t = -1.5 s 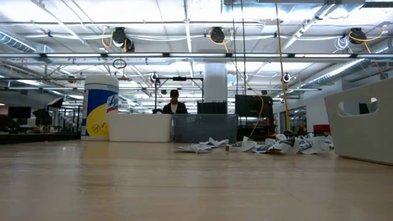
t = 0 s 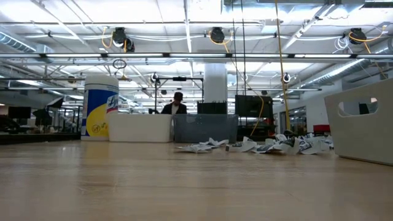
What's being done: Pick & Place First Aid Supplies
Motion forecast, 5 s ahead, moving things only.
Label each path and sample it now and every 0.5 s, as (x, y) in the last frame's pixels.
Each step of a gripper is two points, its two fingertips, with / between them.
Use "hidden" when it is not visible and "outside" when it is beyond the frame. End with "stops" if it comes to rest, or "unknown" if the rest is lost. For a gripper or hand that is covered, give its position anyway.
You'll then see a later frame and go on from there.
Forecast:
robot's right gripper: outside outside outside outside (387, 61)/(388, 81) outside outside outside outside outside outside

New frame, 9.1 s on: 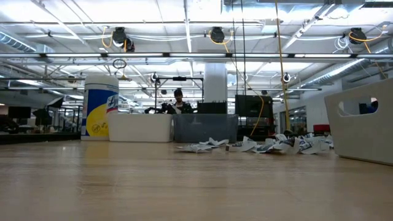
robot's right gripper: outside outside outside outside outside outside outside outside (367, 17)/(348, 46) outside outside

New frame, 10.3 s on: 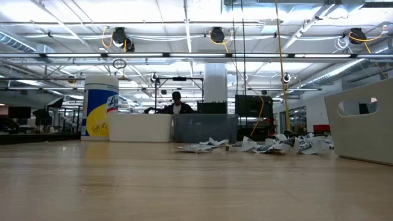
robot's right gripper: outside outside outside outside outside outside outside outside outside outside/(386, 82) outside

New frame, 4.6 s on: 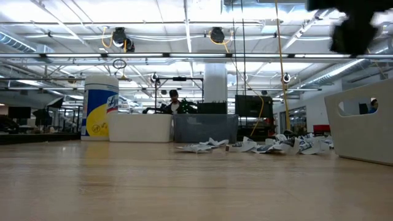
robot's left gripper: outside outside outside outside outside outside outside outside (43, 76)/(43, 76) outside outside
robot's right gripper: (350, 30)/(343, 52) outside outside outside outside outside outside outside outside outside outside

